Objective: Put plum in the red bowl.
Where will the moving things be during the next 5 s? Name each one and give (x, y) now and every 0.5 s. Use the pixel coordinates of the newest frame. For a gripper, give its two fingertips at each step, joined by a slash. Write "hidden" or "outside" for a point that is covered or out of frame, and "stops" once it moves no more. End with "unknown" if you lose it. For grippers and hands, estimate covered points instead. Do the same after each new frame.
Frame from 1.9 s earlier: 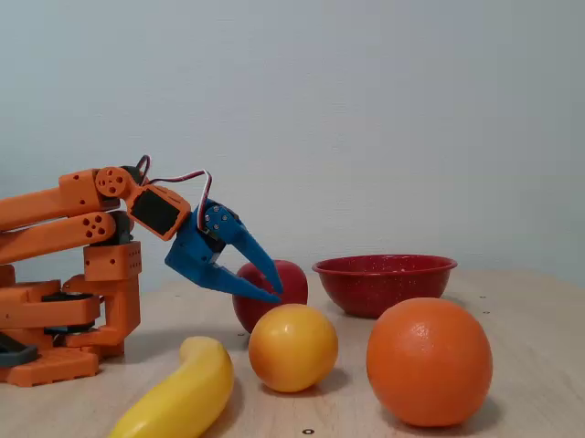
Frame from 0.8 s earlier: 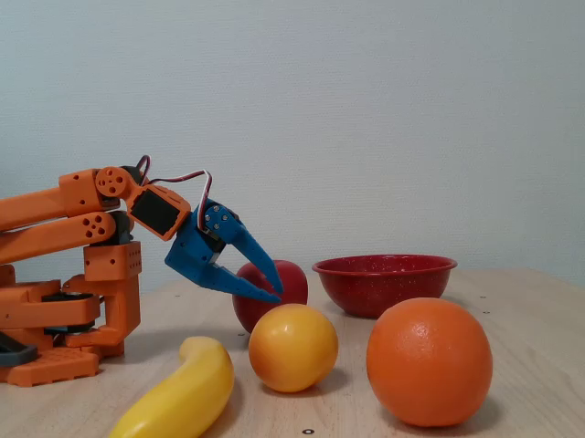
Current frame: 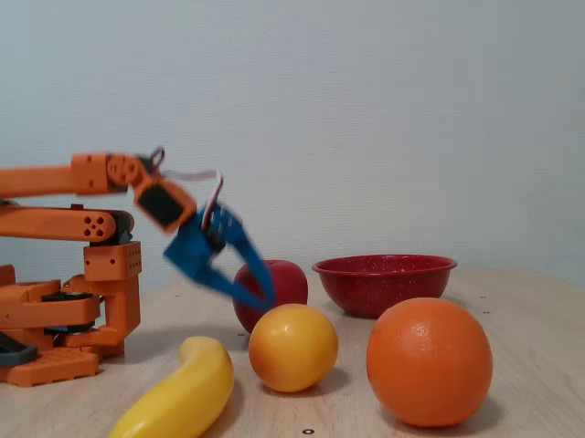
gripper: (270, 316)/(270, 316) (296, 240)/(296, 240) (327, 243)/(327, 243) (342, 252)/(342, 252) (340, 279)/(396, 276) (332, 299)/(423, 302) (350, 329)/(446, 331) (365, 339)/(458, 334) (365, 341)/(455, 335) (363, 345)/(452, 340) (363, 347)/(451, 342)

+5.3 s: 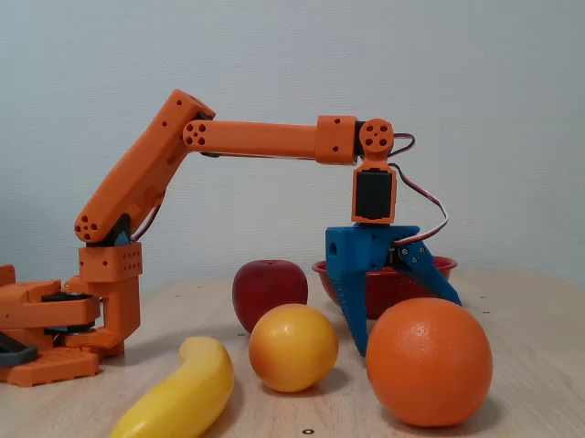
dark purple plum: hidden hidden (399, 331) (396, 285) (395, 207) (390, 166) (382, 184) (388, 241) (381, 275) (382, 285) (386, 286)
gripper: (363, 347)/(452, 342) (363, 357)/(423, 353) (363, 355)/(422, 351) (365, 306)/(424, 300) (374, 241)/(424, 227) (369, 188)/(404, 166) (369, 212)/(395, 189) (372, 269)/(399, 251) (367, 294)/(392, 279) (366, 289)/(399, 269) (374, 236)/(403, 211)

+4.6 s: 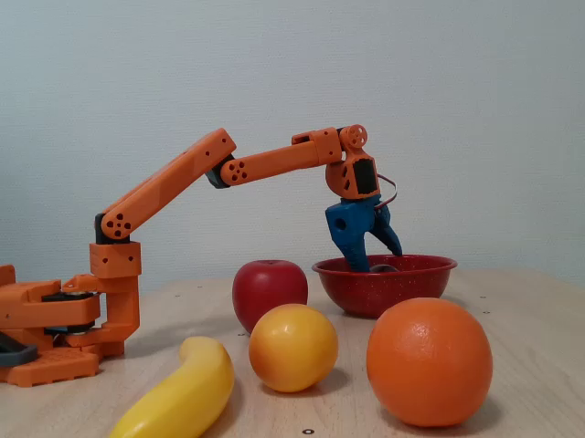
gripper: (366, 289)/(399, 269) (377, 226)/(404, 202) (385, 183)/(390, 178) (369, 175)/(369, 175) (319, 197)/(319, 197) (260, 253)/(260, 253) (252, 312)/(252, 312) (286, 321)/(286, 321) (267, 342)/(267, 342) stops

